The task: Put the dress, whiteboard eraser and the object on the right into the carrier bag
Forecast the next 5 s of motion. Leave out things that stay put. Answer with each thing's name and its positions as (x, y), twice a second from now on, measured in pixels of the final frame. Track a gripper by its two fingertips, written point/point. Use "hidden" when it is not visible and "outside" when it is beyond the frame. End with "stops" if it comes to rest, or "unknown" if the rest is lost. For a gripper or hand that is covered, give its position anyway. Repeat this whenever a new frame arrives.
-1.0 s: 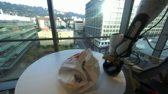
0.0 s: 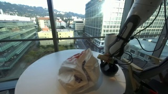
black whiteboard eraser: (108, 68) (107, 65) (97, 51) (82, 51) (74, 62) (82, 62) (91, 63) (92, 65) (86, 66) (81, 67) hidden
gripper: (109, 70)/(104, 68) (112, 66)/(106, 66) (102, 52)/(95, 52) (84, 54)/(76, 52) (76, 68)/(68, 65) (83, 66)/(76, 63) (95, 69)/(89, 66) (93, 70)/(87, 68) (84, 70)/(78, 69) (84, 66)/(79, 67) (83, 66)/(74, 69)

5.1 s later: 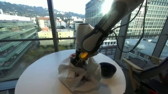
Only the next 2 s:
gripper: (83, 64)/(75, 68) (81, 65)/(71, 67) (84, 58)/(73, 59) (101, 49)/(91, 51) (110, 52)/(100, 54)

